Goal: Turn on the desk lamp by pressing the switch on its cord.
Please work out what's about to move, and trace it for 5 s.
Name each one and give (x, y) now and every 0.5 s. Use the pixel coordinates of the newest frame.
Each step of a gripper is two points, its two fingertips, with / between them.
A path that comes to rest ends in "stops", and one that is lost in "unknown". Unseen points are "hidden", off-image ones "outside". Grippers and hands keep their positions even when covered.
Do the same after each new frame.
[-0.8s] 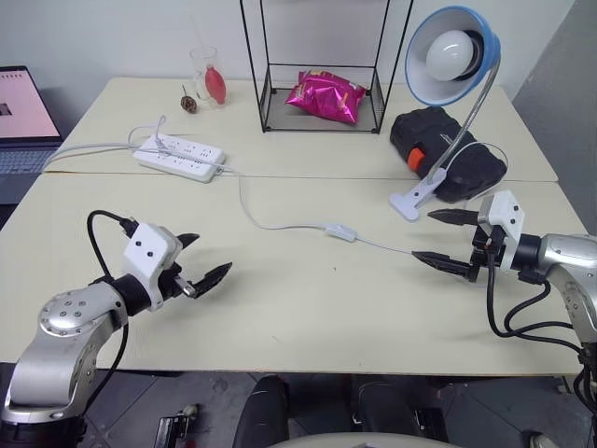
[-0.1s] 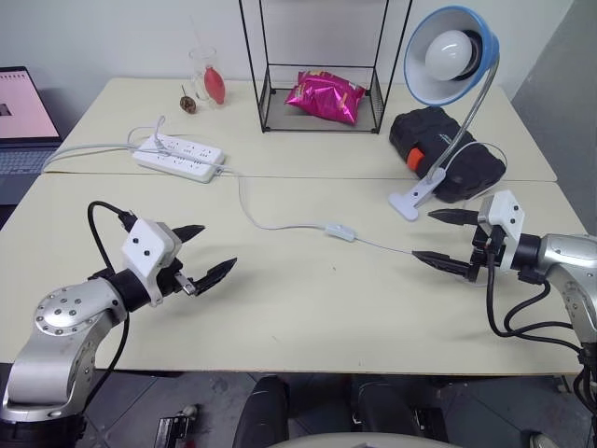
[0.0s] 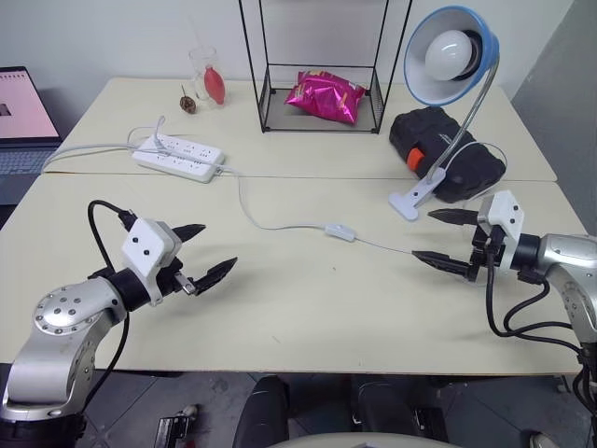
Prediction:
white inline cord switch: (340, 232) (340, 232) (340, 232) (340, 232) (340, 232) (340, 232) (342, 231) (345, 229) (346, 214) stops
left gripper: (206, 226)/(238, 257) (216, 215)/(246, 246) (254, 208)/(275, 243) (284, 208)/(299, 242) (308, 212)/(320, 242) (332, 216)/(341, 242) (338, 219)/(344, 237) (339, 221)/(343, 235) (339, 208)/(343, 223) stops
right gripper: (427, 214)/(411, 252) (427, 217)/(409, 254) (416, 221)/(397, 258) (411, 226)/(390, 262) (409, 231)/(386, 265) (408, 235)/(382, 269) (409, 234)/(382, 266) (409, 229)/(382, 257) (371, 234)/(359, 246) (340, 217)/(341, 227) (334, 204)/(337, 216)

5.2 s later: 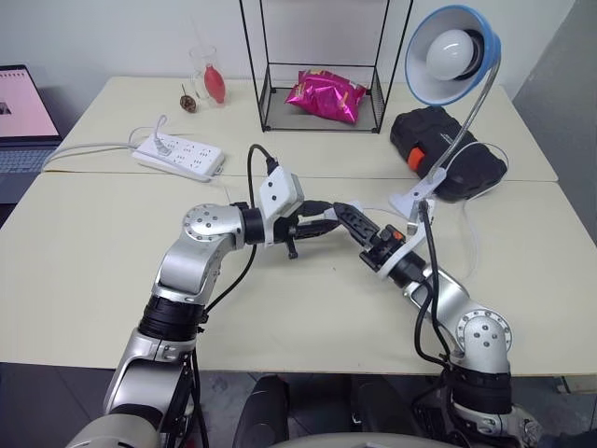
white inline cord switch: (343, 211) (343, 210) (343, 208) (343, 209) (343, 210) (343, 211) (342, 211) (342, 223) stops
left gripper: (336, 205)/(340, 222) (336, 205)/(340, 222) (336, 204)/(340, 221) (336, 205)/(340, 222) (337, 206)/(340, 223) (337, 207)/(341, 223) (336, 207)/(341, 222) (335, 218)/(341, 231) (311, 217)/(321, 234) (269, 206)/(288, 232) (227, 196)/(255, 231)
right gripper: (333, 203)/(337, 215) (333, 203)/(337, 214) (333, 203)/(337, 214) (334, 204)/(337, 214) (336, 207)/(339, 216) (337, 208)/(340, 217) (344, 210)/(342, 223) (380, 236)/(357, 263) (398, 229)/(372, 262) (413, 217)/(388, 252) (428, 206)/(405, 243)

